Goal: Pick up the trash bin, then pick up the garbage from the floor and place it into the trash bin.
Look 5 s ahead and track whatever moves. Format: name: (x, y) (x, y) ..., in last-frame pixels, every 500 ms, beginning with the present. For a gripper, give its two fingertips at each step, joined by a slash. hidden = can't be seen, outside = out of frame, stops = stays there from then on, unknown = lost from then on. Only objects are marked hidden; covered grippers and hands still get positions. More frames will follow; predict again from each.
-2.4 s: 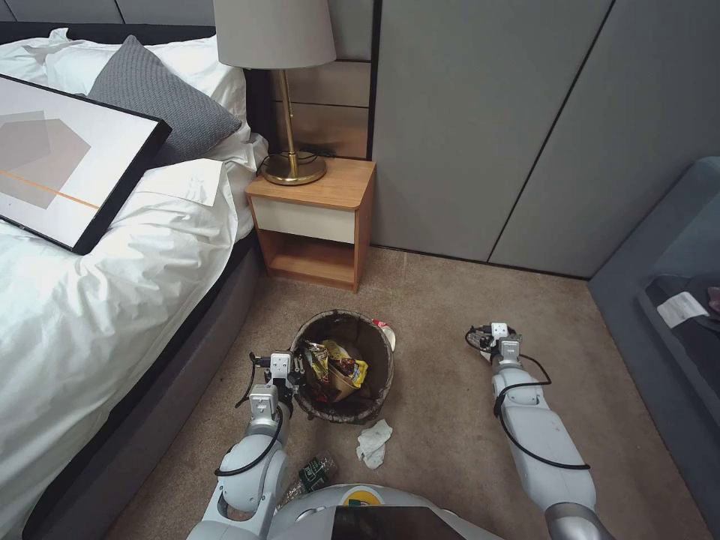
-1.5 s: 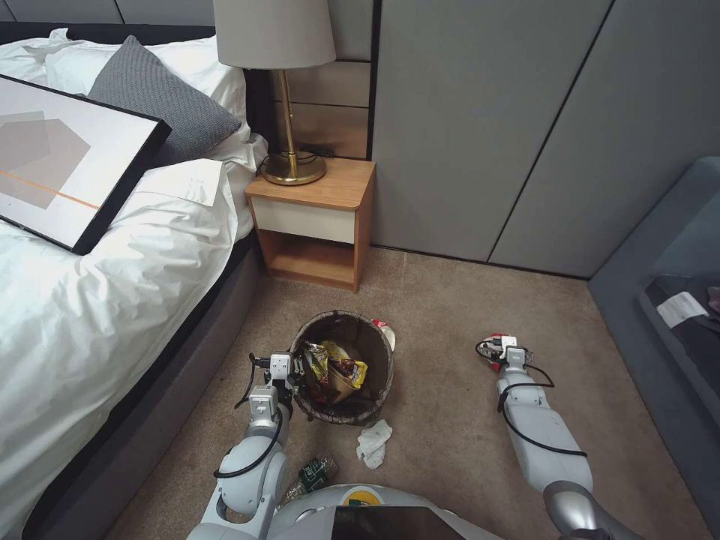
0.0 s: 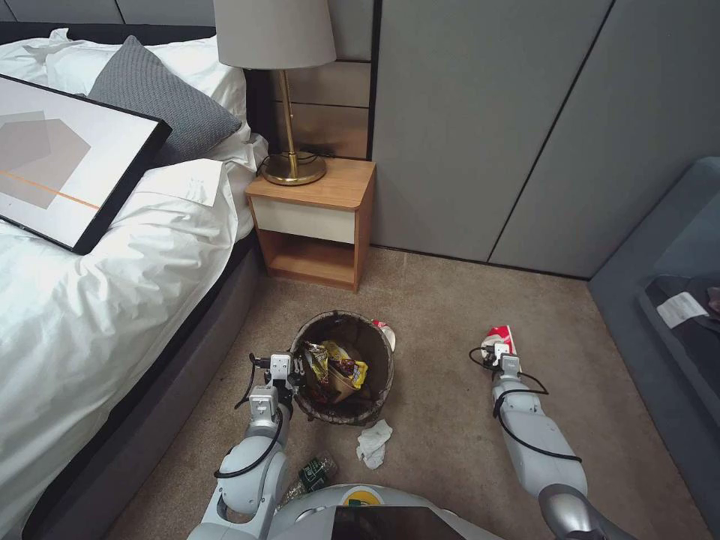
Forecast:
crushed red and white paper cup: (498, 344) (447, 334) (395, 324) (343, 314) (331, 340) (334, 344) (335, 379) stops
crushed red and white paper cup: (377, 336) (377, 336) (377, 336) (377, 336) (377, 336) (377, 336) (377, 336) (377, 336) (377, 336) (377, 336) (393, 341)
robot's right gripper: (496, 350)/(493, 350) (495, 317)/(492, 317) (474, 273)/(471, 273) (366, 305)/(364, 308) (325, 355)/(323, 358) (331, 355)/(323, 367) (344, 343)/(322, 375) (368, 309)/(334, 341) (465, 304)/(419, 307) (491, 319)/(444, 318) (490, 315)/(443, 315)

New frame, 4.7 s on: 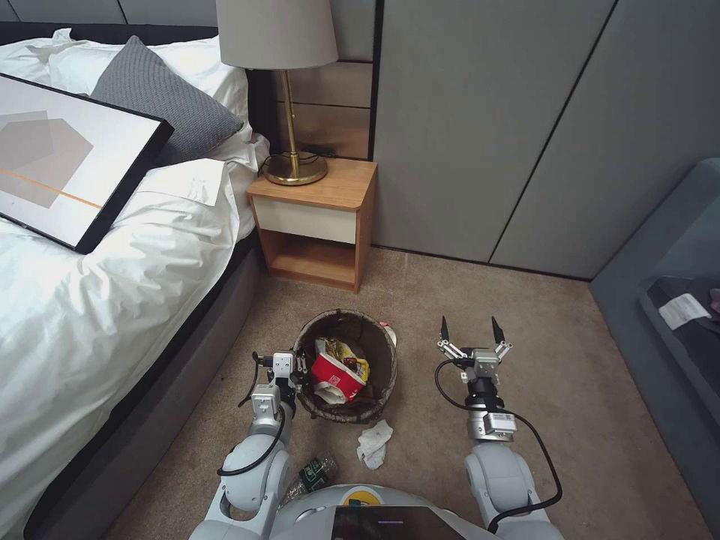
crushed red and white paper cup: (377, 336) (404, 344) (426, 351) (426, 351) (426, 351) (426, 351) (426, 351) (426, 352) (425, 356) (428, 357) (416, 350)
crumpled white tissue: (374, 443) (393, 450) (409, 455) stops
clear plastic bottle with green label: (308, 479) (325, 475) (338, 471) stops
robot's right gripper: (491, 317)/(444, 316) (490, 314)/(443, 314) (490, 313)/(443, 313) (489, 308)/(443, 309) (468, 297)/(430, 298) (445, 318)/(414, 318) (447, 331)/(416, 332) (442, 343)/(417, 342) (436, 349)/(423, 349) (434, 348)/(427, 348) (440, 329)/(433, 329)

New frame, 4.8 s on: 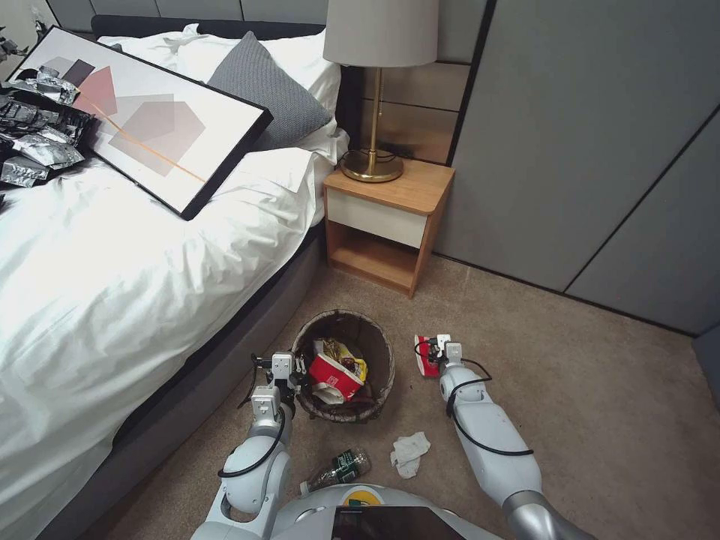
crushed red and white paper cup: (430, 355) (395, 341) (359, 326) (345, 339) (344, 370) stops
crumpled white tissue: (409, 455) (409, 455) (409, 455) (409, 455) (409, 455) (409, 455) (409, 455) (409, 455) (409, 455) (409, 450) (407, 427)
clear plastic bottle with green label: (338, 471) (338, 471) (338, 471) (338, 471) (338, 471) (338, 471) (338, 471) (338, 471) (338, 471) (338, 467) (338, 444)
robot's right gripper: (436, 346)/(429, 346) (430, 275)/(423, 276) (370, 280)/(362, 286) (338, 317)/(331, 323) (344, 327)/(333, 336) (357, 321)/(329, 345) (372, 292)/(336, 317) (438, 289)/(393, 301) (459, 308)/(414, 315) (454, 308)/(409, 314) (453, 308)/(408, 315)

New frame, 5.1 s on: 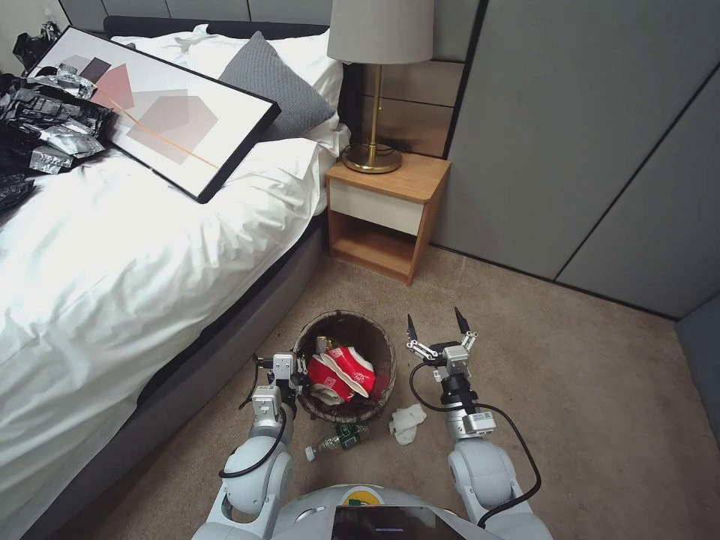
crumpled white tissue: (406, 423) (405, 417) (405, 417) (405, 417) (405, 417) (405, 417) (405, 417) (404, 417) (404, 418) (406, 368) (379, 329)
robot's right gripper: (453, 308)/(409, 315) (456, 305)/(411, 311) (458, 317)/(417, 317) (441, 358)/(406, 359) (433, 386)/(399, 388) (430, 408)/(397, 411) (420, 409)/(395, 412) (410, 410)/(404, 411) (408, 410)/(408, 410) (415, 370)/(414, 370) (397, 271)/(397, 271)

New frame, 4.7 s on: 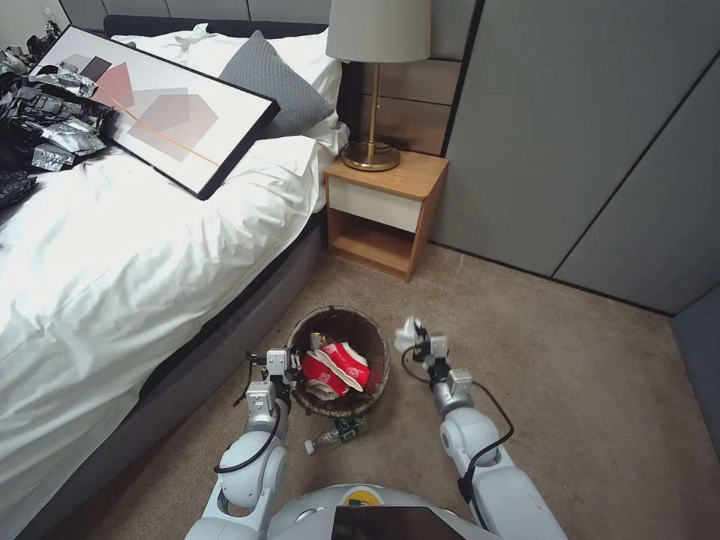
crumpled white tissue: (407, 334) (361, 326) (330, 331) (326, 352) (327, 366) stops
clear plastic bottle with green label: (338, 433) (338, 433) (338, 433) (338, 433) (338, 433) (338, 433) (338, 433) (339, 433) (345, 432) (352, 431) (376, 433)
robot's right gripper: (414, 324)/(414, 325) (371, 274)/(370, 274) (330, 319)/(330, 319) (333, 327)/(330, 328) (345, 318)/(322, 337) (355, 314)/(319, 343) (397, 265)/(351, 288) (467, 290)/(418, 294) (477, 317)/(429, 319) stops

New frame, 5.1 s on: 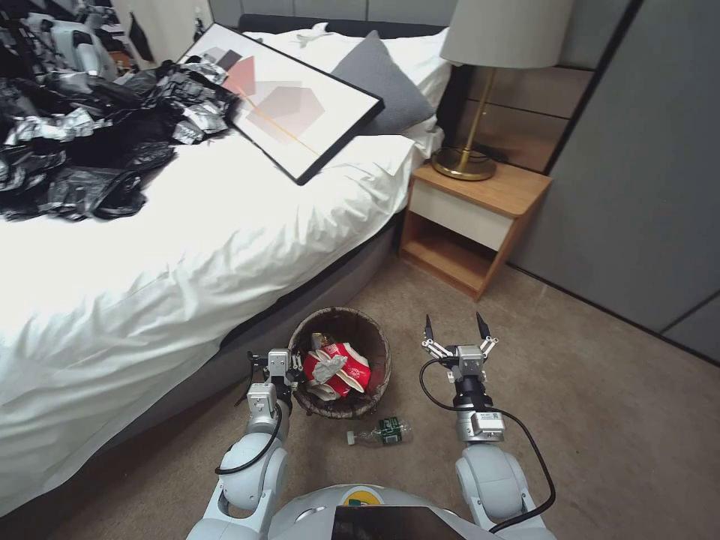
clear plastic bottle with green label: (381, 433) (408, 441) (413, 442) (413, 442) (413, 442) (413, 442) (413, 441) (413, 437) (413, 427) (414, 414) (411, 346)
robot's right gripper: (474, 313)/(427, 315) (474, 311)/(427, 314) (474, 310)/(427, 315) (446, 334)/(416, 360) (441, 406)/(432, 447) (438, 417)/(430, 458) (430, 416)/(421, 457) (418, 424)/(411, 453) (415, 432)/(412, 443) (408, 407)/(403, 415) (412, 335)/(404, 340)

